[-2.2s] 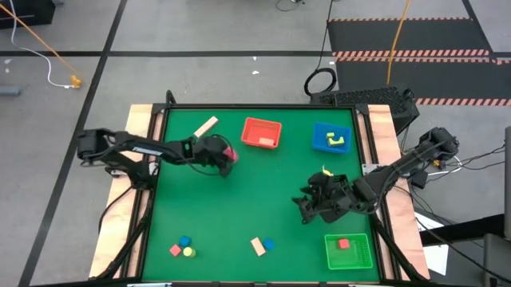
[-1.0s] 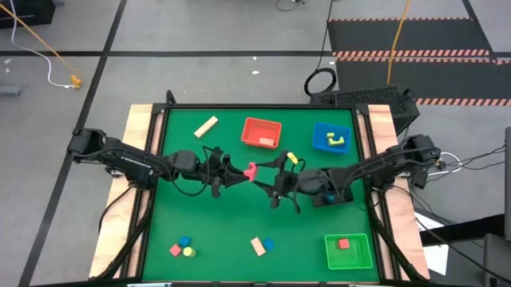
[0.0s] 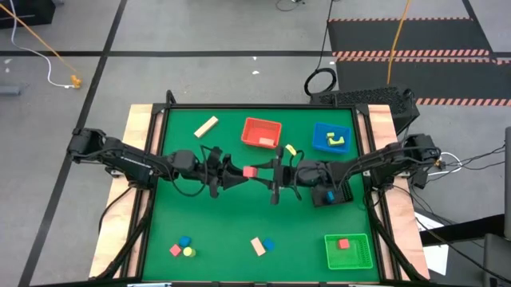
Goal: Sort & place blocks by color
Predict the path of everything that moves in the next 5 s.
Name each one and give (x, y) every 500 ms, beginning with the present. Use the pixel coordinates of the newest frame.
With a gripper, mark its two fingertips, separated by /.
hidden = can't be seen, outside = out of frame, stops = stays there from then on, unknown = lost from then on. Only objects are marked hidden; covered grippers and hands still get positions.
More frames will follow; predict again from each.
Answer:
red arch block: (250, 171) (273, 169) (319, 225) (331, 238) (343, 252) (347, 257) stops
long wooden block: (206, 127) (206, 127) (206, 127) (206, 127) (206, 127) (206, 127) (207, 125) (212, 129) (218, 141) (217, 141) (224, 149)
red cube: (343, 243) (343, 243) (343, 243) (348, 243) (353, 242) stops
robot's left gripper: (249, 176)/(248, 180) (250, 175)/(249, 183) (244, 168)/(246, 175) (229, 169)/(232, 175) (209, 137)/(216, 142) (195, 131)/(203, 134) (198, 133)/(206, 137) (203, 139)/(210, 142) (210, 139)/(216, 143) (209, 143)/(216, 148) (209, 147)/(214, 150)
robot's right gripper: (250, 175)/(251, 167) (275, 177)/(277, 171) (324, 231)/(327, 226) (341, 248)/(347, 243) (340, 246)/(348, 241) (334, 240)/(340, 234) (329, 236)/(335, 229) (329, 236)/(334, 229) (329, 236)/(334, 228) (324, 230)/(329, 222) (322, 228)/(327, 219)

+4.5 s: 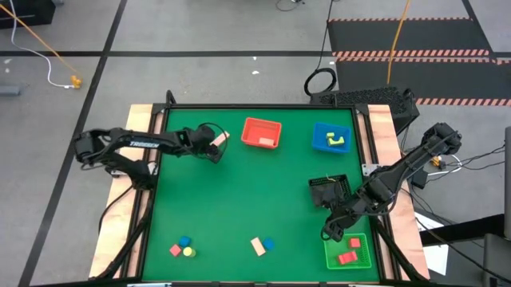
long wooden block: (217, 141) (224, 149) (231, 158) (240, 167) (243, 169) (242, 168) (243, 168) (246, 165) (251, 159) (257, 149) (259, 143)
robot's left gripper: (209, 143)/(216, 148) (209, 147)/(214, 150) (217, 155)/(221, 159) (234, 169)/(236, 175) (237, 171)/(239, 177) (235, 169)/(237, 176) (236, 165)/(238, 172) (245, 163)/(246, 170) (246, 161)/(247, 168) (243, 150)/(249, 165) (240, 153)/(247, 165)
robot's right gripper: (324, 230)/(329, 222) (322, 228)/(327, 219) (301, 193)/(307, 187) (282, 176)/(285, 175) (265, 169)/(268, 167) (250, 168)/(253, 166) (250, 162)/(254, 160) (251, 162)/(254, 160) (254, 159)/(255, 158) (257, 150)/(258, 150) (265, 130)/(267, 129)

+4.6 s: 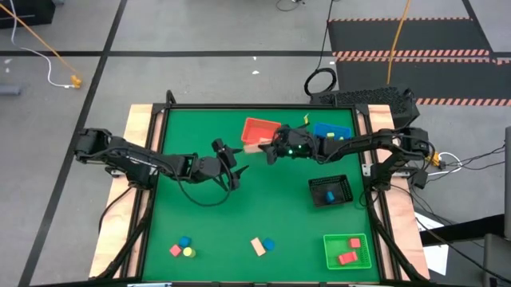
long wooden block: (258, 147) (259, 142) (261, 138) (262, 133) stops
yellow cylinder block: (189, 252) (189, 252) (189, 252) (189, 252) (189, 252) (189, 252) (189, 249) (189, 245) (199, 236) (225, 220) (246, 208)
robot's left gripper: (243, 150)/(249, 165) (239, 154)/(246, 165) (231, 168)/(239, 178) (214, 206)/(219, 215) (187, 227)/(194, 235) (189, 232)/(192, 243) (190, 242)/(193, 254) (192, 245)/(193, 251) (202, 235)/(204, 241) (232, 214)/(233, 221) (253, 209)/(253, 216)
robot's right gripper: (258, 145)/(259, 145) (266, 128)/(268, 127) (268, 127)/(273, 125) (263, 131)/(267, 127) (262, 134)/(267, 130) (264, 137)/(269, 133) (265, 139)/(270, 135) (266, 141)/(271, 137) (264, 148)/(268, 143) (270, 190)/(271, 181) (266, 208)/(266, 196)

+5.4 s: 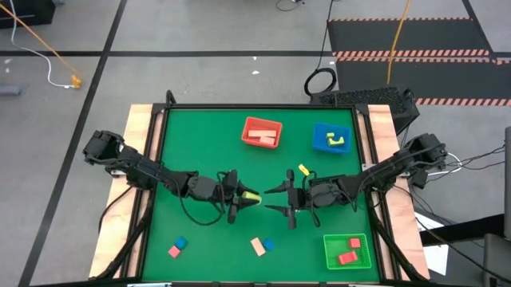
yellow cylinder block: (252, 197) (253, 187) (255, 177) (255, 172) (253, 174) (252, 178) (252, 179) (252, 179) (253, 179) (258, 169) (283, 147)
robot's left gripper: (259, 195)/(259, 201) (263, 180)/(263, 186) (263, 171)/(264, 177) (262, 168)/(261, 173) (261, 171)/(260, 176) (260, 176)/(258, 182) (260, 174)/(258, 180) (260, 176)/(259, 182) (261, 177)/(259, 182) (262, 172)/(259, 184) (264, 173)/(261, 187)
robot's right gripper: (264, 205)/(264, 193) (263, 196)/(264, 184) (262, 197)/(264, 179) (262, 194)/(264, 178) (262, 199)/(264, 181) (259, 191)/(262, 172) (250, 185)/(253, 167) (244, 186)/(247, 172) (245, 183)/(246, 174) (249, 167)/(252, 160) (277, 148)/(281, 142)

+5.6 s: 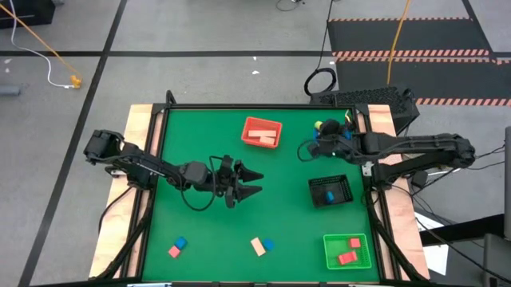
yellow cylinder block: (320, 128) hidden hidden hidden hidden (323, 140) stops
blue cube: (180, 243) (180, 243) (180, 243) (180, 243) (180, 243) (180, 243) hidden hidden hidden (247, 194) (250, 196)
robot's left gripper: (264, 177)/(262, 189) (263, 180)/(262, 191) (263, 181)/(263, 192) (236, 205)/(238, 214) (186, 219)/(196, 226) (168, 233)/(181, 239) (171, 236)/(183, 244) (174, 237)/(180, 240) (208, 219)/(212, 223) (250, 189)/(252, 194) (254, 195)/(255, 201)
robot's right gripper: (317, 128)/(322, 124) (325, 130)/(330, 128) (324, 129)/(333, 127) (312, 131)/(322, 127) (296, 139)/(300, 131) (298, 168)/(298, 157) (309, 168)/(306, 159) (309, 168)/(306, 159) (309, 168)/(306, 158) (286, 181)/(287, 166) (261, 210)/(261, 196)

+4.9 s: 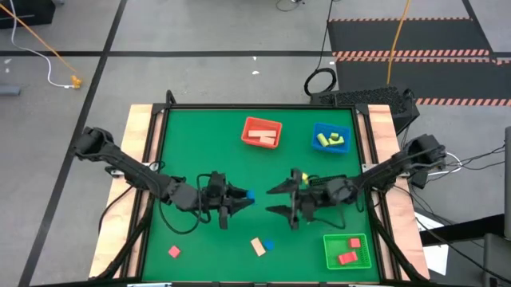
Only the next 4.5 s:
blue cube: (250, 195) (251, 196) (251, 197) (251, 199) (252, 200) (255, 196) (283, 185) hidden hidden hidden
robot's left gripper: (253, 194)/(254, 200) (254, 197)/(254, 203) (254, 195)/(255, 201) (253, 198)/(254, 204) (253, 198)/(254, 203) (252, 195)/(255, 205) (251, 191)/(255, 202) (250, 191)/(254, 202) (250, 191)/(255, 202) (243, 192)/(249, 202)
robot's right gripper: (266, 206)/(267, 190) (257, 207)/(258, 191) (252, 205)/(253, 190) (241, 205)/(242, 190) (242, 203)/(242, 194) (245, 195)/(247, 186) (282, 166)/(287, 161) (291, 186)/(296, 178) (305, 195)/(307, 189) (323, 191)/(328, 188)

